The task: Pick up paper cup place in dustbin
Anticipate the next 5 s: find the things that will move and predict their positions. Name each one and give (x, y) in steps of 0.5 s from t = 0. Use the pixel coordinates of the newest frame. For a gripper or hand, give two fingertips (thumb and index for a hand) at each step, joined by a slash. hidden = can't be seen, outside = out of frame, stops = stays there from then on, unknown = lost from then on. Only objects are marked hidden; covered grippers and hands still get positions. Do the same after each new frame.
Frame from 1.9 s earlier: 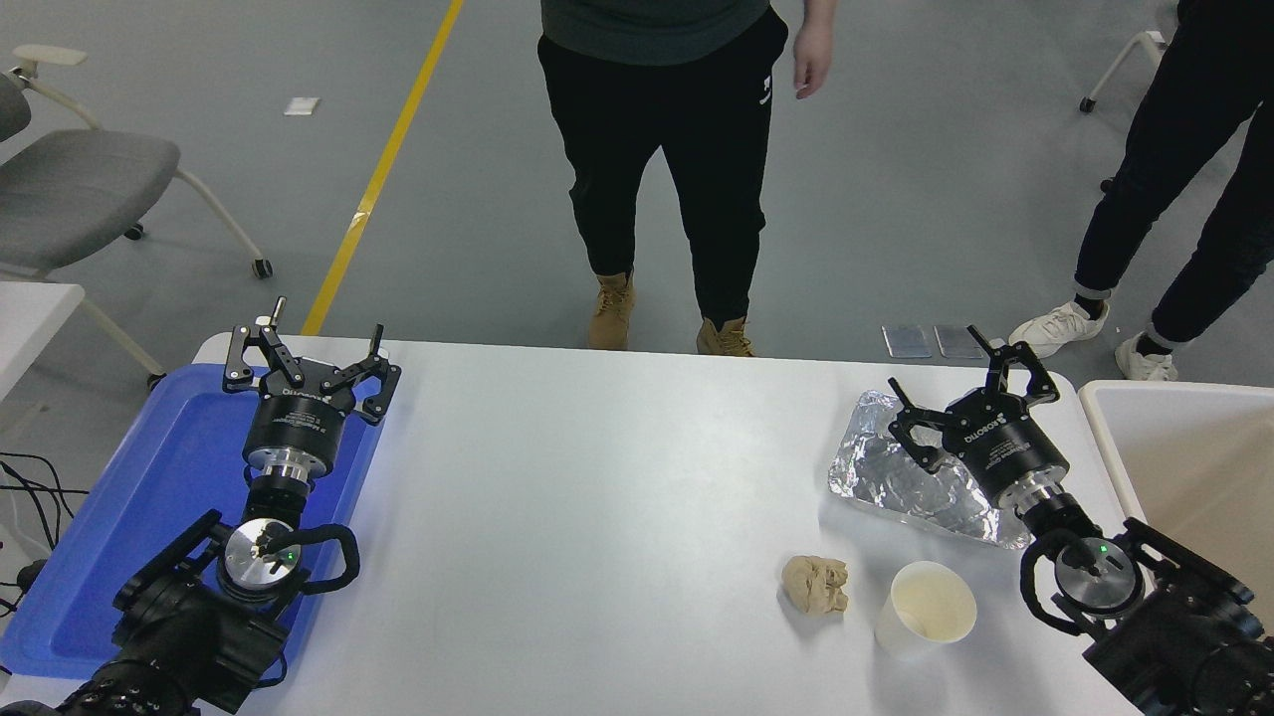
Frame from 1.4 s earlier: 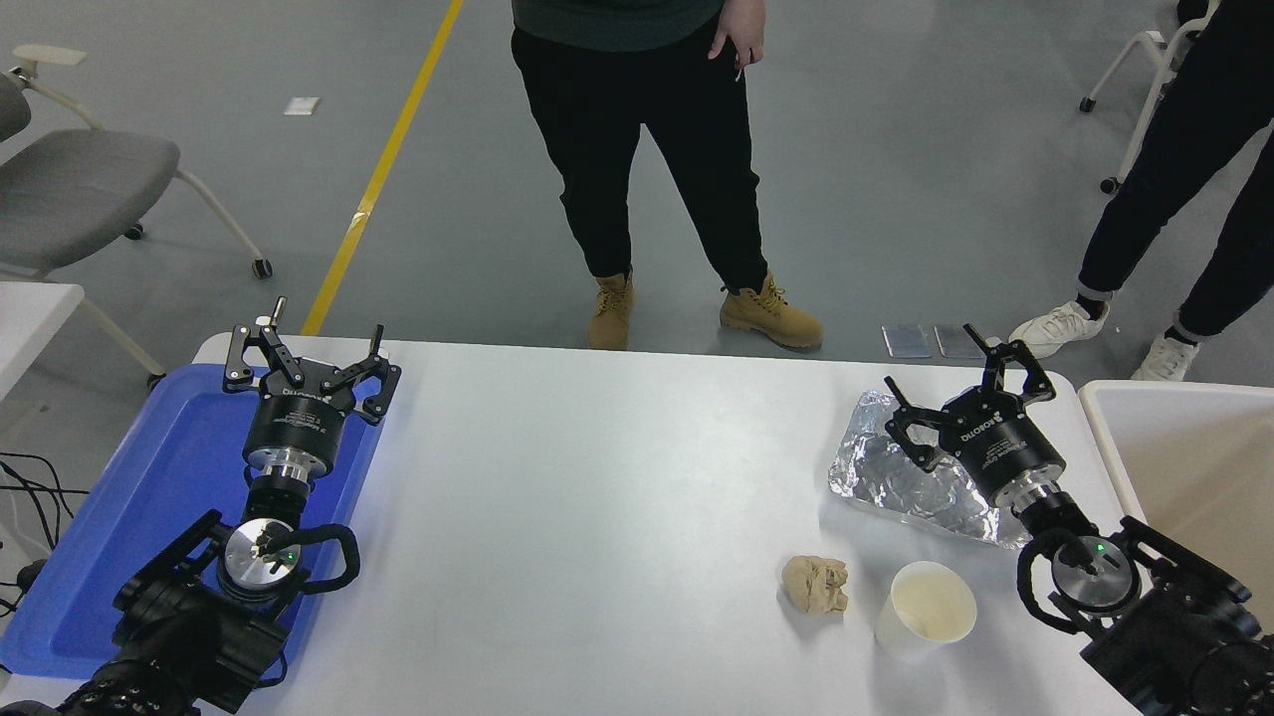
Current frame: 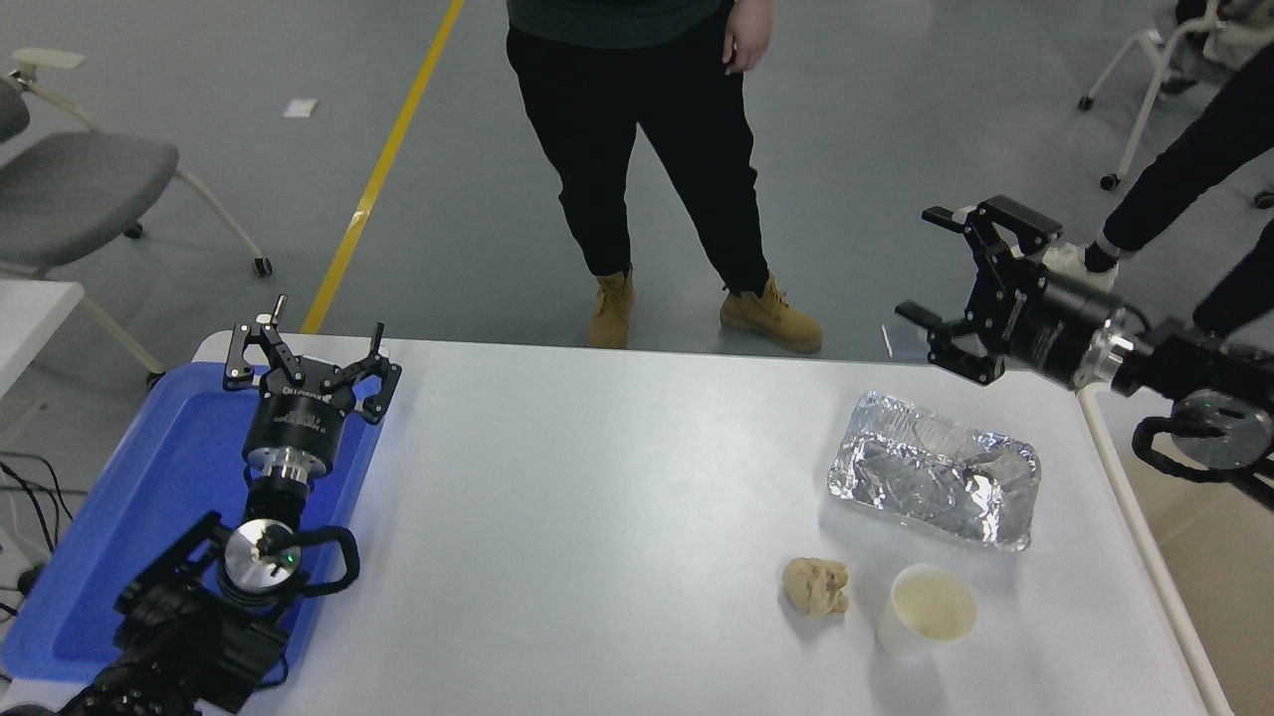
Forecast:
robot's right gripper: (917, 223)/(897, 308) (887, 305)/(926, 368) (907, 389)/(981, 417) (903, 462)/(990, 474) (893, 484)/(988, 478) (968, 495)/(1070, 473) (1003, 532)/(1106, 523) (959, 558)/(1050, 554) (927, 591)/(1011, 587) (918, 608)/(989, 600) (940, 613)/(940, 613)

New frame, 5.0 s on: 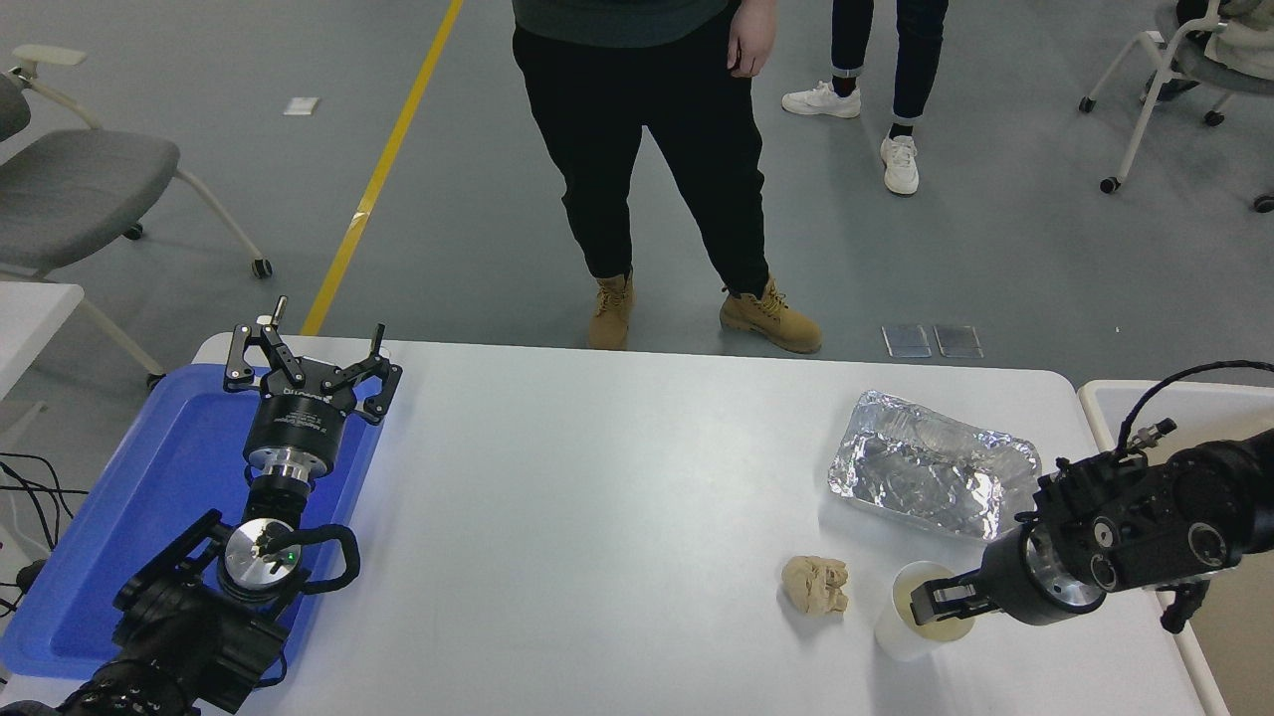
white paper cup: (924, 611) (908, 611) (945, 585) (1017, 503) (1073, 446) (1144, 420) (1234, 398) hidden hidden (1258, 485) (1244, 510)
bystander's hand: (729, 66)/(735, 78) (727, 64)/(733, 76) (744, 46)/(750, 58) (738, 60)/(742, 73) (729, 68)/(734, 82) (728, 74)/(734, 87) (726, 79)/(732, 91) (731, 72)/(737, 87) outside (736, 4)/(748, 14) (735, 5)/(747, 15)
robot's right gripper: (940, 613)/(940, 613) (938, 610)/(938, 610) (975, 585)/(975, 585) (1050, 504)/(1050, 504) (1119, 434)/(1119, 434) (1169, 407)/(1169, 407) outside outside outside outside outside

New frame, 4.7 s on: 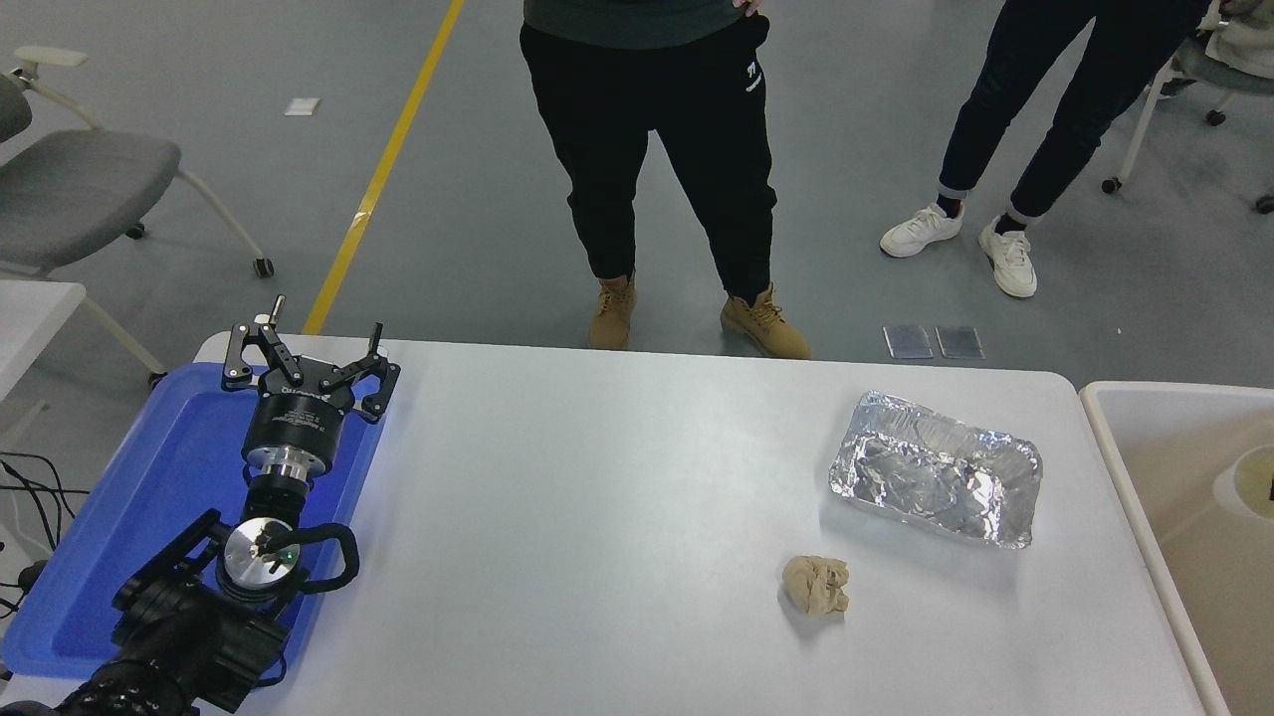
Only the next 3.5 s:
white paper cup: (1258, 485) (1235, 527) hidden hidden hidden hidden hidden hidden
robot's right gripper: outside (1245, 529)/outside (1197, 490)/outside (1108, 368)/(1188, 391) (1005, 327)/(1084, 329) (945, 407)/(1025, 394) (956, 468)/(1043, 455) (907, 480)/(1001, 484)

